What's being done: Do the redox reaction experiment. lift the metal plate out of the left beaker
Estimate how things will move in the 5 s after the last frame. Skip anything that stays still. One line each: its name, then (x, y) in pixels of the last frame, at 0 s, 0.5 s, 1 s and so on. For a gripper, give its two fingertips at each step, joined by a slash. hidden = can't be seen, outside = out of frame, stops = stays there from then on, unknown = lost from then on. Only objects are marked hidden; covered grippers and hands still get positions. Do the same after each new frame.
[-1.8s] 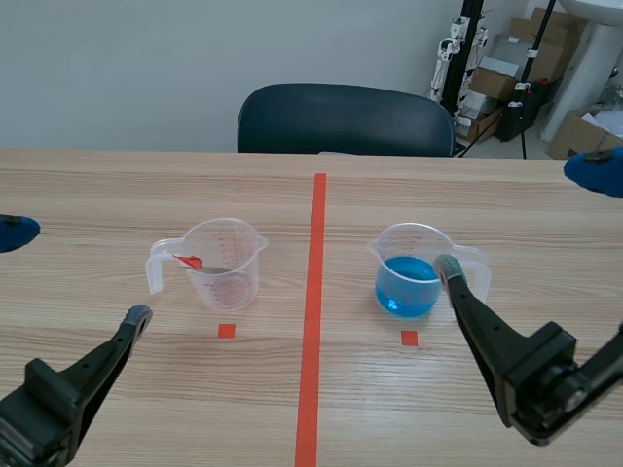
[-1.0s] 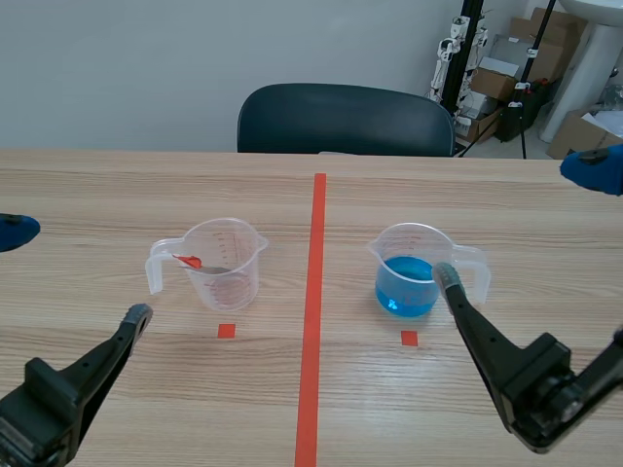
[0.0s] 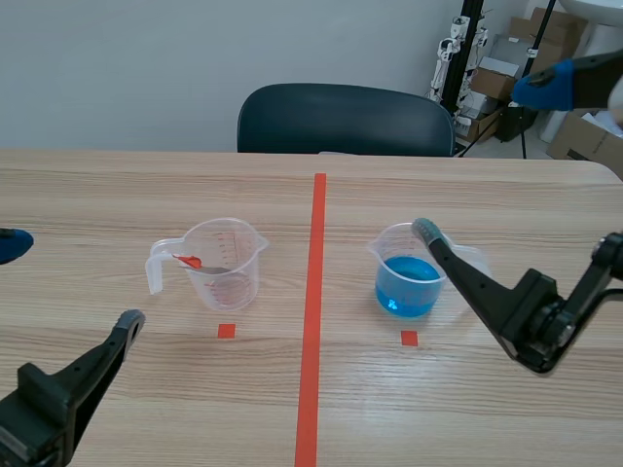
robot's left gripper: (6, 249)/(110, 309) outside/(38, 407) outside outside outside outside stops
robot's right gripper: (429, 220)/(525, 91) (387, 247)/(455, 122) (371, 293)/(419, 167) (316, 280)/(358, 172) (249, 332)/(277, 222) (189, 294)/(215, 179) (187, 323)/(203, 214) (185, 323)/(197, 213) (182, 287)/(190, 226) (181, 257)/(183, 242) (182, 251)/(182, 248)

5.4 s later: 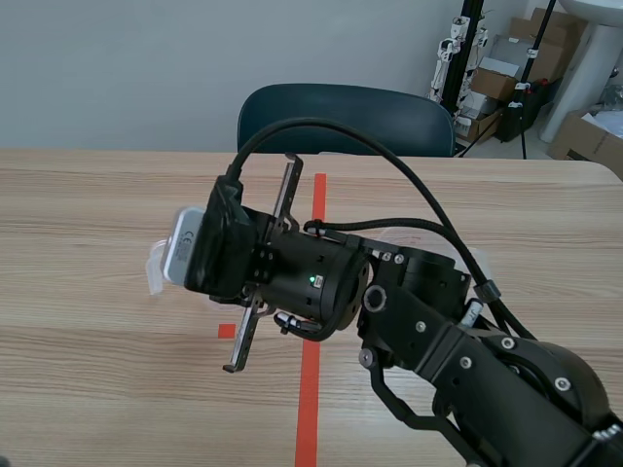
metal plate with red tab: hidden (220, 263) (221, 252) (217, 245) (222, 240) (223, 229) (221, 211) (219, 201) (217, 192) (213, 153) (213, 146)
robot's right gripper: (189, 233)/(190, 231) (207, 207)/(209, 205) (207, 184)/(209, 183) (209, 182)/(211, 181) (223, 171)/(225, 170) (224, 146)/(226, 145) (221, 130)/(223, 129) (218, 118)/(220, 117) (209, 91)/(212, 91) (212, 46)/(214, 46) (209, 21)/(212, 20)

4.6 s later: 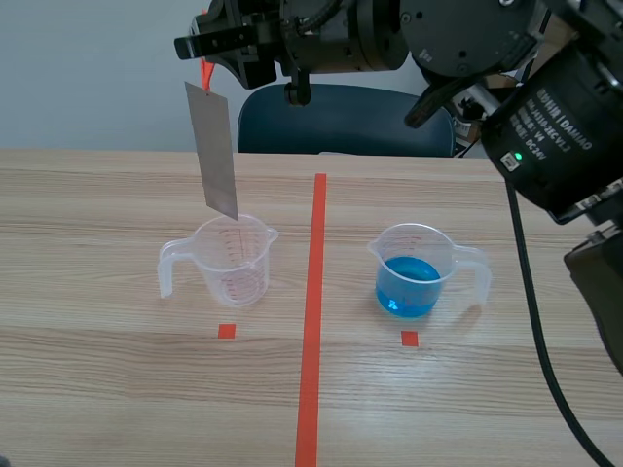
metal plate with red tab: (212, 144) (213, 147) (206, 157) (201, 143) (204, 126) (210, 126) stops
robot's right gripper: (206, 33)/(208, 33) (206, 23)/(208, 22) (203, 36)/(205, 36) (198, 13)/(200, 13) outside (199, 4)/(201, 4) outside stops

